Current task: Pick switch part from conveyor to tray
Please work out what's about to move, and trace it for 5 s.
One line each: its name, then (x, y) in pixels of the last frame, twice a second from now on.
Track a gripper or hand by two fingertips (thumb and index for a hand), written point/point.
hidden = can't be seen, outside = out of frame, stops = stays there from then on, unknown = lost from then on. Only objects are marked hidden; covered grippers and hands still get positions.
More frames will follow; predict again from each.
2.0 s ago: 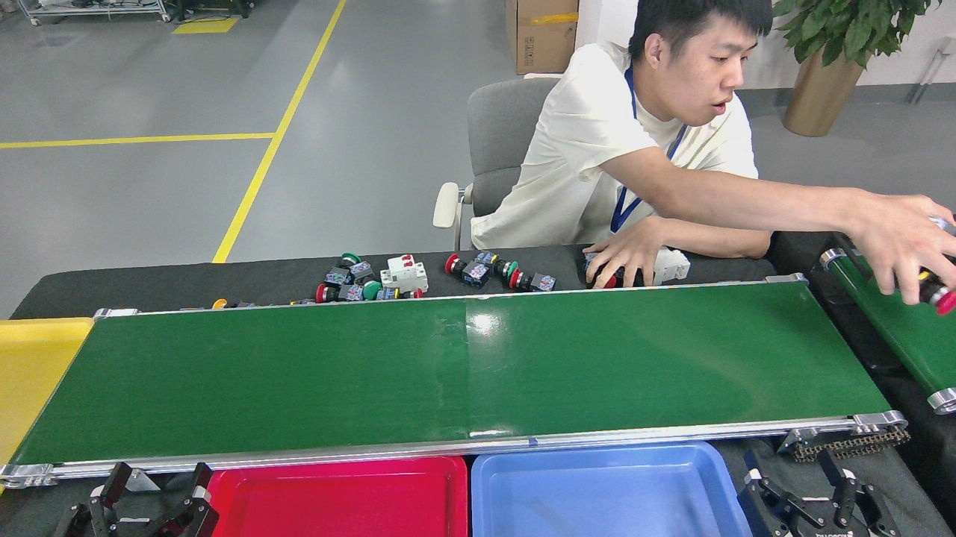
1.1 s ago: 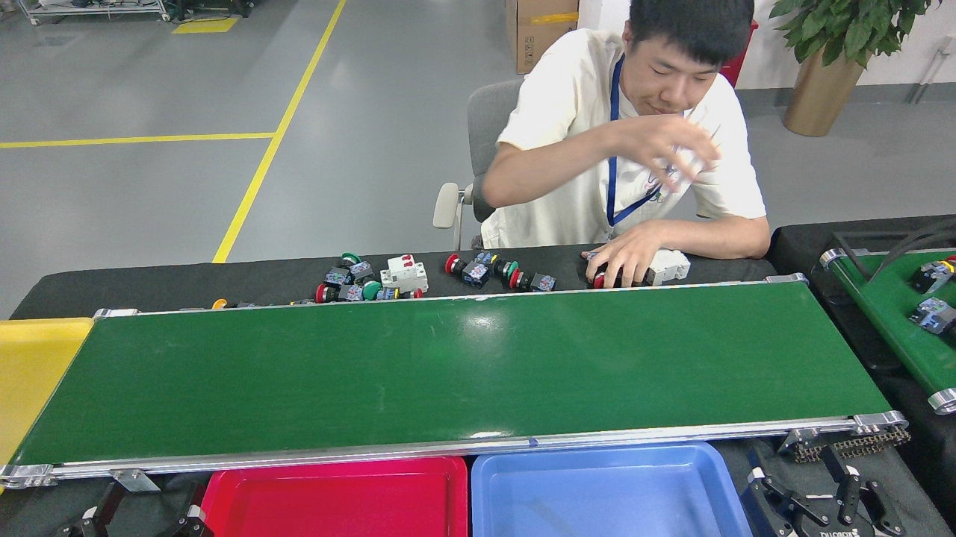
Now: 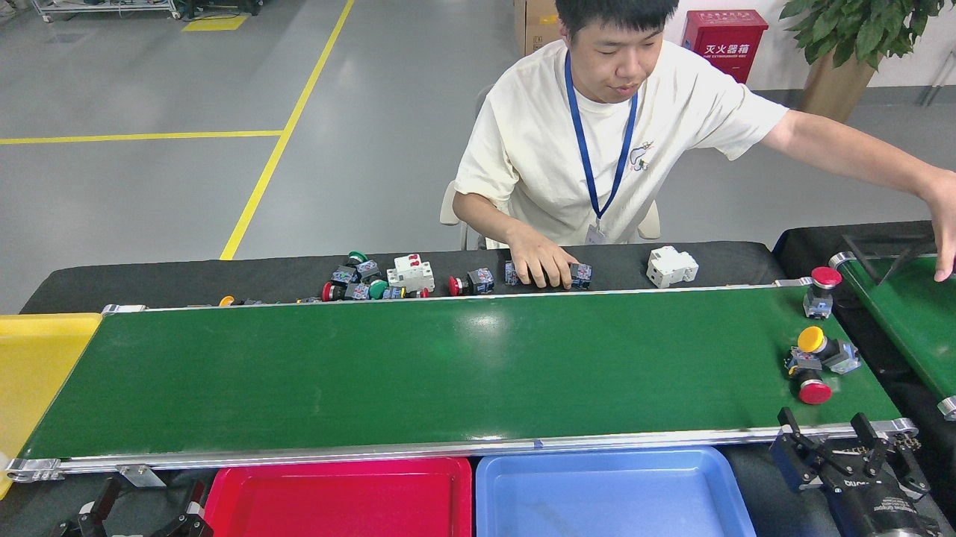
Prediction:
red push-button switch: (807, 376) (776, 377) (760, 376) (678, 369) (484, 416) (361, 491) (342, 503) stops
yellow push-button switch: (829, 351) (800, 354) (781, 353) (759, 347) (729, 347) (695, 346) (650, 344) (620, 345) (593, 344) (569, 343) (424, 417)
red push-button switch: (820, 294) (796, 300) (779, 306) (755, 306) (732, 308) (698, 306) (655, 303) (626, 305) (597, 306) (569, 307) (537, 307)
red push-button switch: hidden hidden (862, 355) (824, 359) (798, 362) (762, 361) (717, 357) (687, 358) (657, 355) (626, 347) (593, 344)
green push-button switch: hidden (932, 299) (923, 310) (870, 333) (822, 350) (786, 349) (741, 344) (710, 345) (681, 344) (653, 342) (620, 342)
white circuit breaker: (672, 267) (675, 266) (730, 219) hidden (906, 325) (839, 334) (792, 330) (761, 332) (731, 333) (701, 334) (668, 334)
green push-button switch: (526, 273) (526, 273) hidden hidden hidden hidden (849, 308) (792, 318) (763, 320) (734, 320) (701, 321)
red push-button switch: (568, 274) (568, 274) (592, 253) (680, 209) (819, 169) hidden (919, 293) (867, 311) (818, 333) (790, 334) (758, 335)
white circuit breaker with red levers: (409, 274) (412, 274) (423, 273) (424, 272) (427, 272) (421, 273) (409, 274) (439, 272) (490, 268) hidden (925, 303)
red push-button switch: (471, 282) (474, 280) (482, 280) (484, 280) (487, 280) (482, 280) (468, 280) (488, 278) (530, 274) hidden (947, 286)
green push-button switch: (361, 265) (365, 265) (375, 264) (376, 263) (380, 263) (374, 264) (361, 265) (383, 267) (428, 262) (454, 242) (587, 181)
yellow push-button switch: (241, 303) (244, 301) (255, 298) (257, 298) (260, 296) (254, 298) (241, 303) stops
hand on the left: (577, 263)/(568, 286) (569, 262)/(560, 285) (587, 244)/(577, 268) (665, 206)/(667, 225) (792, 167)/(802, 185) outside (456, 240)/(440, 258) (408, 266)/(381, 281) (447, 253)/(429, 270) (471, 229)/(452, 248) (599, 171)/(596, 187)
hand on the right: (940, 279)/(954, 268) (660, 213)/(689, 247) (721, 213)/(743, 224) (889, 221)/(900, 216) (762, 196)/(777, 200) (644, 240)/(651, 259) (487, 234)/(499, 260) (440, 261)/(451, 283) (592, 263)/(592, 277) (845, 279)/(848, 276) (867, 219)/(881, 212)
robot's left gripper: (118, 481)/(196, 482) (121, 479)/(199, 480) (124, 475)/(201, 475) (126, 471)/(203, 472) (119, 473)/(197, 471) (126, 478)/(202, 480) (109, 502)/(188, 501) stops
robot's right gripper: (854, 416)/(785, 411) (839, 394)/(774, 388) (787, 380)/(744, 378) (723, 358)/(716, 359) (462, 402)/(427, 443) (498, 388)/(449, 432) (715, 446)/(649, 446) (664, 391)/(602, 394) (648, 341)/(592, 344) (583, 341)/(566, 344) (415, 390)/(394, 407)

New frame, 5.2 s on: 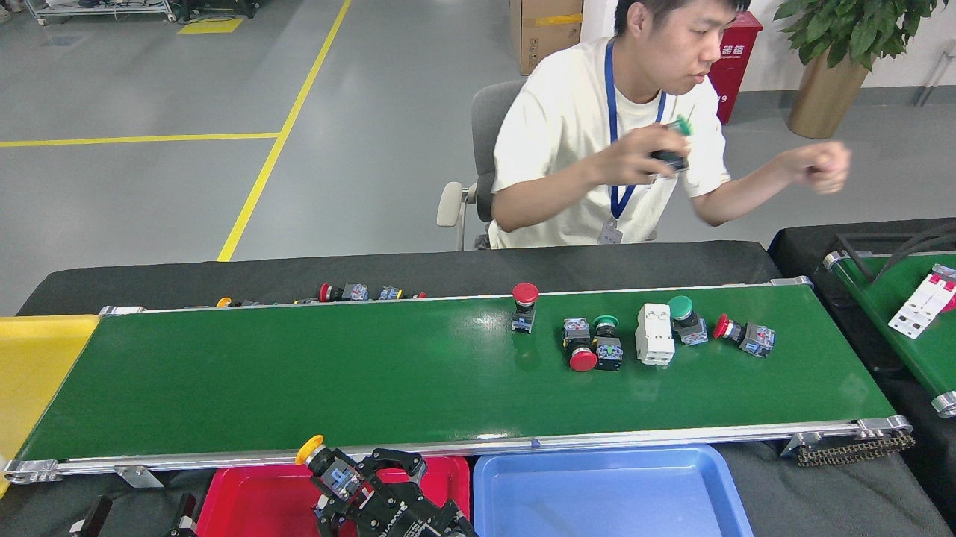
red push-button switch: (342, 501) (336, 499) (328, 502) (328, 501) (327, 501) (325, 502) stops
red push-button switch: (523, 307) (486, 310) (446, 312) (417, 314) (389, 316) (354, 321) (307, 374) (252, 501) hidden hidden (290, 531)
red push-button switch: (580, 345) (541, 346) (501, 346) (471, 347) (442, 349) (408, 353) (375, 357) (337, 366) (301, 371) (266, 375) (240, 375)
green push-button switch: (606, 343) (569, 343) (530, 342) (498, 342) (470, 345) (436, 348) (404, 352) (367, 359) (331, 365) (299, 369) (272, 369)
white circuit breaker: (654, 334) (615, 334) (574, 333) (543, 333) (528, 332) (503, 315) (501, 360) (576, 471) (591, 520) (588, 533) (588, 533)
green push-button switch: (687, 321) (648, 320) (607, 319) (576, 319) (565, 322) (540, 325) (504, 327) (468, 333) (435, 338) (402, 342) (375, 344)
red push-button switch: (744, 336) (706, 334) (666, 331) (635, 330) (607, 333) (576, 333) (547, 335) (511, 340) (478, 344) (447, 348) (421, 350)
white circuit breaker with red levers: (925, 303) (809, 342) (720, 355) (666, 356) (636, 359) (600, 359) (569, 362) (532, 368) (497, 374) (464, 378) (435, 380)
red push-button switch: (947, 286) (870, 292) (801, 303) (768, 314) (742, 317) (709, 317) (681, 318) (648, 322) (618, 325) (588, 328) (563, 331)
green push-button switch: (671, 145) hidden (886, 286) (850, 288) (776, 291) (714, 283) (691, 284) (662, 285) (635, 288) (607, 291) (585, 294)
red push-button switch: (344, 292) (334, 294) (319, 299) (320, 298) (373, 286) (432, 275) (454, 274) (535, 231) (772, 264) (842, 304) (765, 317)
green push-button switch: hidden hidden hidden hidden (453, 270) hidden hidden (562, 228) (791, 263) (883, 285) (806, 309)
green push-button switch: hidden hidden hidden hidden hidden (418, 272) (399, 262) (414, 243) (453, 207) (669, 171) (881, 223)
red push-button switch with yellow collar: (403, 295) (394, 297) (380, 300) (380, 298) (396, 293) (410, 287) (387, 275) (407, 260) (452, 227) (675, 200) (875, 229)
yellow push-button switch: (237, 304) (227, 309) (211, 315) (229, 313) (314, 301) (378, 292) (373, 286) (388, 277) (434, 245) (645, 219) (842, 250)
hand on the left: (680, 137)/(689, 152) (886, 204)/(894, 214) (586, 203)/(583, 212) (280, 285)/(250, 299) (356, 272)/(337, 294) (417, 259)/(412, 279) (401, 252)/(400, 271) (416, 243)/(410, 268) (454, 204)/(457, 223) (664, 161)/(679, 186) (878, 198)/(900, 204)
hand on the right: (808, 173)/(831, 169) (697, 248)/(706, 264) (586, 242)/(591, 262) (396, 256)/(402, 279) (424, 268)/(425, 291) (456, 265)/(448, 287) (449, 262)/(446, 283) (526, 210)/(533, 235) (743, 238)/(806, 243) (694, 263)/(738, 268) (591, 264)/(600, 275)
robot's left gripper: (110, 499)/(188, 497) (111, 502)/(190, 500) (277, 414)/(341, 435) (368, 328)/(424, 344) (360, 312)/(413, 323) (359, 318)/(361, 318) (323, 336)/(323, 336) (236, 512)/outside outside (159, 452)/(235, 451) (173, 401)/(240, 395)
robot's right gripper: (359, 443)/(311, 501) (455, 417)/(393, 453) (649, 439)/(579, 434) (580, 356)/(519, 357) (544, 326)/(530, 327) (515, 320)/(515, 320) (486, 348)/(485, 348) (619, 459)/(572, 504) (673, 420)/(611, 427) (665, 406)/(601, 404) (627, 333)/(570, 334)

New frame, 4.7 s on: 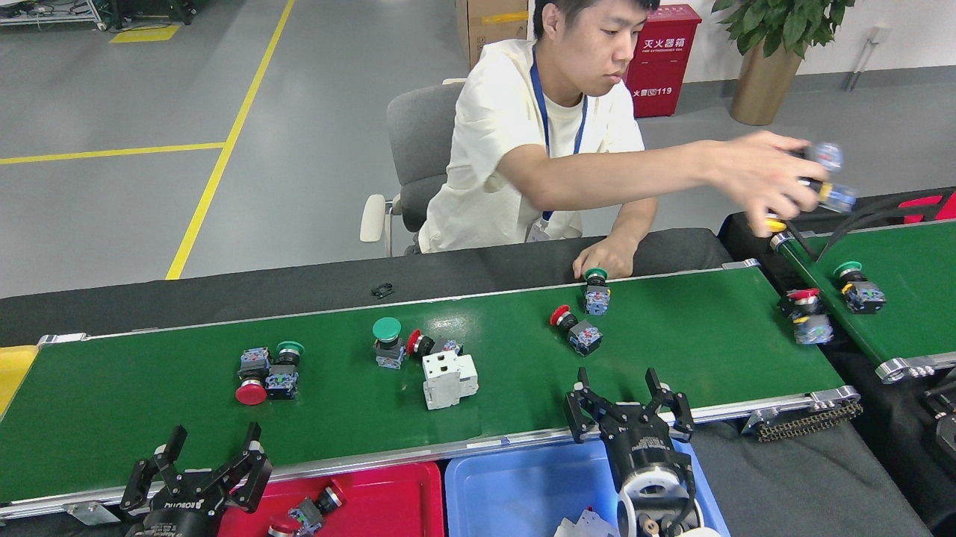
red push-button switch: (315, 510) (324, 503) (335, 495) (340, 492) (328, 501) (320, 506) (317, 510) (321, 508) (322, 506) (339, 496) (352, 489)
red push-button switch: (252, 376) (231, 374) (219, 368) (204, 364) (170, 376) hidden hidden hidden hidden hidden hidden
green push-button switch: (285, 370) (263, 368) (258, 354) (247, 343) (206, 351) (179, 362) (148, 369) (120, 370) (95, 370) (95, 355) (91, 343)
green push-button switch: (388, 343) (366, 345) (352, 342) (333, 340) (288, 350) (244, 358) (205, 365) (175, 365) (148, 365) (144, 352) (138, 342)
red push-button switch: (433, 349) (412, 351) (398, 349) (379, 347) (336, 356) (295, 363) (257, 369) (228, 371) (201, 371) (195, 360) (187, 351)
white circuit breaker with red levers: (450, 379) (424, 380) (407, 379) (385, 378) (340, 386) (296, 396) (256, 404) (224, 404) (193, 406) (180, 387) (192, 373)
red push-button switch: (575, 330) (554, 333) (543, 334) (504, 348) (357, 427) hidden hidden hidden hidden (350, 535) (357, 532)
green push-button switch: (596, 292) (578, 295) (568, 298) (552, 300) (511, 302) (476, 307) (445, 310) (420, 312) (394, 313) (386, 311) (377, 308)
red push-button switch: (807, 316) (736, 318) (727, 325) (710, 329) (667, 327) (632, 329) (601, 332) (575, 335) (551, 338) (535, 333) (517, 324)
green push-button switch: (857, 288) (771, 324) (761, 332) (744, 337) (700, 333) (665, 335) (633, 338) (608, 341) (582, 344) (565, 345) (542, 340)
green push-button switch: (816, 158) (926, 267) (898, 284) (859, 297) (761, 311) (730, 312) (700, 316) (675, 319) (651, 322) (643, 329) (633, 334)
red push-button switch with yellow collar: (826, 192) (908, 254) (901, 270) (885, 287) (815, 303) (765, 316) (727, 323) (702, 328) (678, 331) (669, 339) (658, 345)
yellow push-button switch: (786, 212) (881, 277) (864, 317) (848, 370) (803, 369) (768, 371) (736, 374) (710, 378) (684, 382) (670, 391) (656, 398)
hand on the left: (808, 145)/(826, 176) (924, 234)/(948, 224) (787, 240)/(805, 244) (668, 231)/(682, 238) (590, 231)/(603, 239) (727, 279)/(746, 288) (788, 300)/(809, 307) (631, 231)/(628, 243) (475, 241)/(482, 253) (433, 236)/(442, 248) (434, 235)/(442, 245)
hand on the right: (578, 264)/(586, 277) (601, 264)/(610, 273) (619, 266)/(627, 276) (628, 267)/(635, 277) (611, 265)/(619, 276) (604, 262)/(611, 273) (599, 261)/(607, 272) (628, 262)/(626, 275) (528, 253)/(532, 268) (511, 259)/(510, 271) (520, 261)/(518, 274)
robot's left gripper: (184, 428)/(254, 426) (169, 398)/(235, 392) (183, 369)/(245, 364) (194, 367)/(216, 364) (179, 379)/(182, 379) (224, 529)/outside (98, 527)/(177, 523) (134, 435)/(210, 433) (130, 416)/(201, 411) (146, 368)/(163, 365) (187, 357)/(190, 356)
robot's right gripper: (646, 372)/(585, 372) (596, 327)/(540, 331) (559, 333)/(537, 336) (511, 326)/(510, 326) (376, 426)/(326, 481) (483, 394)/(423, 428) (647, 408)/(580, 407) (644, 386)/(580, 381) (609, 364)/(551, 366) (575, 340)/(519, 345) (543, 339)/(536, 340)

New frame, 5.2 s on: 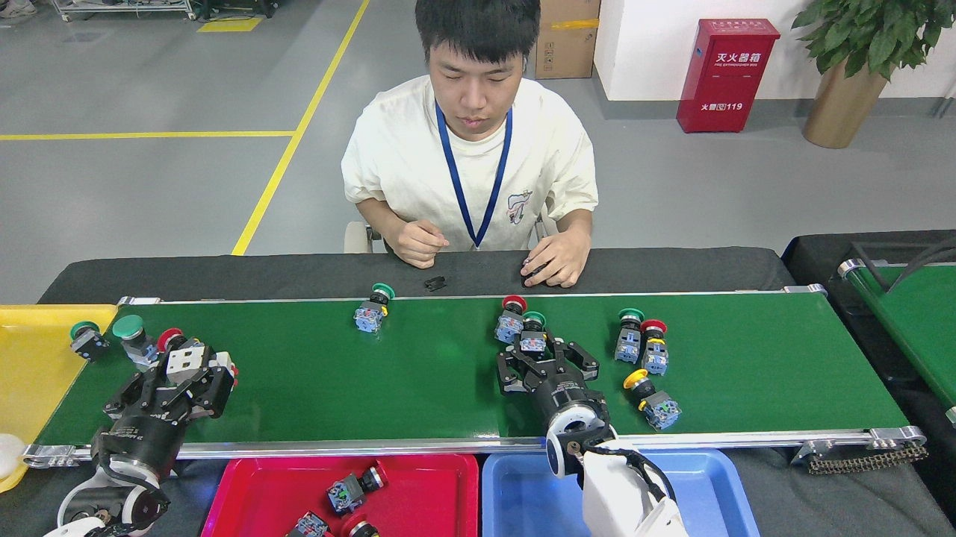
red push-button switch: (356, 488) (348, 491) (344, 493) (333, 500) (330, 502) (325, 505) (328, 503) (334, 501) (341, 498) stops
green push-button switch: (88, 340) (36, 367) (28, 372) (6, 383) hidden hidden hidden hidden (6, 376) stops
green push-button switch: (136, 340) (100, 348) (61, 362) (12, 400) hidden hidden hidden hidden hidden hidden hidden
red push-button switch: (184, 349) (147, 353) (107, 360) (50, 381) (12, 396) (2, 408) (5, 404) (10, 402) (18, 400) (18, 399) (26, 395)
white circuit breaker with red levers: (200, 370) (196, 367) (220, 388) (306, 447) (484, 509) (519, 509) (504, 497) (509, 497) (514, 497) stops
green push-button switch: (373, 307) (340, 310) (306, 314) (256, 325) (218, 331) (180, 337) (154, 337) (131, 335) (112, 330) (84, 332) (61, 334)
red push-button switch: (511, 321) (338, 402) (286, 503) (256, 513) (251, 516) (246, 520) (249, 517) (254, 514) (260, 510) stops
green push-button switch: (533, 337) (374, 415) (325, 491) (307, 507) (302, 506) (296, 510) (300, 508) (306, 505) (312, 503) stops
green push-button switch: (629, 336) (594, 334) (559, 336) (513, 336) (477, 339) (441, 342) (414, 345) (389, 346) (365, 347) (333, 350) (306, 350)
red push-button switch with yellow collar: (654, 346) (619, 345) (583, 346) (537, 345) (501, 350) (465, 352) (438, 355) (413, 358) (388, 359) (357, 360) (330, 361)
yellow push-button switch: (651, 400) (613, 398) (575, 399) (528, 400) (490, 403) (452, 408) (422, 411) (392, 414) (365, 415) (331, 416) (307, 414)
hand on the left: (439, 236)/(447, 245) (430, 233)/(438, 242) (421, 233)/(428, 242) (398, 234)/(404, 242) (390, 234)/(398, 244) (383, 236)/(392, 246) (388, 236)/(395, 247) (395, 236)/(402, 247) (405, 236)/(411, 246) stops
hand on the right: (526, 261)/(523, 274) (518, 261)/(515, 274) (512, 260)/(508, 274) (492, 258)/(488, 273) (487, 258)/(483, 273) (482, 258)/(477, 274) (487, 258)/(482, 274) (493, 258)/(489, 274) (502, 257)/(497, 273) stops
robot's left gripper: (196, 345)/(196, 345) (191, 340)/(191, 340) (189, 348)/(189, 348) (344, 425)/(346, 426) (489, 471)/(520, 500) (491, 466)/(550, 506) (181, 460)/(250, 453) (146, 510)/(218, 508) (286, 434)/(349, 450) (289, 411)/(350, 423) (309, 411)/(325, 413)
robot's right gripper: (531, 333)/(530, 334) (378, 408)/(350, 431) (393, 423)/(334, 472) (747, 401)/(682, 388) (792, 421)/(724, 405) (728, 400)/(663, 399) (714, 401)/(650, 405) (704, 407)/(642, 411) (700, 415)/(638, 420) (700, 435)/(638, 440) (703, 433)/(641, 438)

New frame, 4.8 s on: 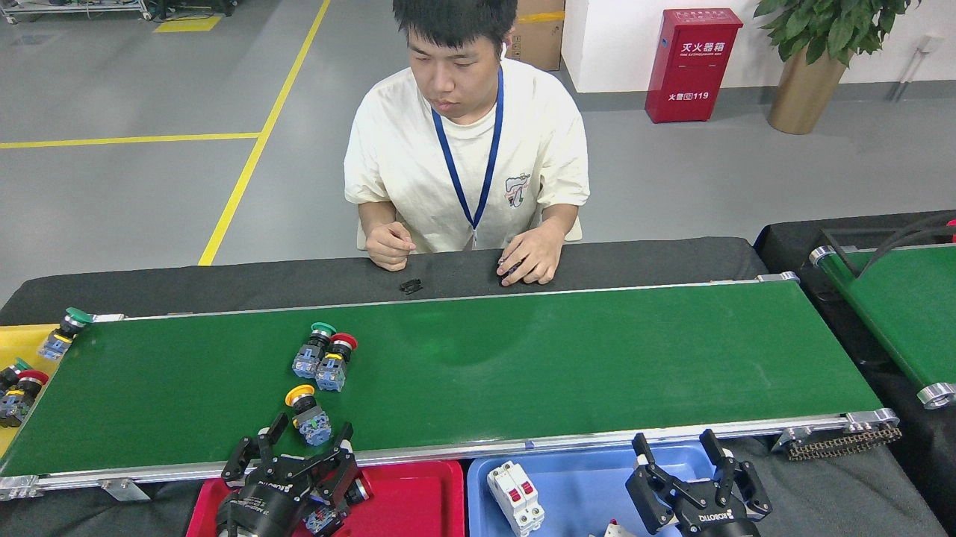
red push-button switch: (342, 498) (351, 496) (351, 495) (351, 495) (339, 498) (335, 500) (324, 504) (314, 508) (319, 507) (340, 498) (342, 497)
white circuit breaker: (615, 535) (624, 535) (625, 535) (624, 535) (613, 535) (608, 534) (597, 533) (587, 532) (593, 532) (613, 535) (615, 535)
red push-button switch: (19, 398) (38, 389) (39, 387) (38, 388) (15, 403) (10, 404) hidden hidden hidden (16, 402) (18, 401)
white circuit breaker with red levers: (515, 497) (524, 498) (525, 498) (523, 498) (511, 497) (508, 497) (497, 497) (487, 496) (492, 496) (512, 497) (514, 497)
green push-button switch: (64, 334) (53, 334) (50, 335) (48, 337) (24, 350) (19, 354) hidden hidden hidden (24, 351) hidden
red push-button switch: (260, 510) (270, 505) (271, 501) (273, 496) (262, 501) (257, 504) (245, 512) (235, 517) (239, 515) (262, 500) (264, 498)
green push-button switch: (314, 503) (323, 500) (324, 500) (323, 500) (309, 504) (305, 506) (293, 511) (283, 516) (289, 513) (311, 504) (314, 503)
green push-button switch: (312, 351) (293, 348) (262, 350) (233, 352) (180, 362) (143, 367) (92, 381) (49, 389) (70, 392) (197, 470) (251, 522)
red push-button switch with yellow collar: (336, 362) (317, 359) (285, 362) (255, 364) (202, 373) (165, 377) (115, 390) (75, 396) (92, 405) (209, 498) (279, 534)
yellow push-button switch: (308, 415) (306, 413) (287, 491) (261, 515) (242, 522) (237, 525) (226, 529) (216, 533) (220, 531) (243, 519) (242, 516)
hand on the left: (408, 237)/(414, 248) (420, 235)/(425, 245) (422, 234)/(426, 246) (420, 234)/(424, 246) (402, 237)/(408, 249) (396, 237)/(402, 249) (380, 239)/(386, 250) (366, 241)/(372, 252) (295, 241)/(292, 253) (72, 301)/(47, 313) (25, 403)/(7, 395)
hand on the right: (503, 257)/(499, 273) (514, 258)/(510, 273) (516, 258)/(511, 273) (514, 258)/(510, 273) (499, 258)/(495, 273) (493, 258)/(488, 273) (479, 258)/(473, 274) (466, 258)/(460, 275) (444, 259)/(437, 275) (378, 261)/(368, 277) (382, 260)/(373, 277)
robot's left gripper: (290, 416)/(347, 425) (310, 405)/(311, 405) (264, 485)/(325, 515) (160, 506)/(232, 517) (116, 477)/(192, 478) (103, 410)/(169, 407) (68, 401)/(134, 389) (53, 400)/(61, 397) (108, 377)/(111, 377) (202, 475)/(245, 497) (203, 517)/outside
robot's right gripper: (701, 434)/(638, 439) (708, 433)/(646, 439) (721, 431)/(658, 435) (730, 430)/(666, 433) (731, 424)/(667, 427) (730, 419)/(666, 423) (717, 409)/(653, 415) (677, 398)/(616, 409) (677, 399)/(616, 409) (710, 407)/(648, 413) (713, 408)/(651, 413)

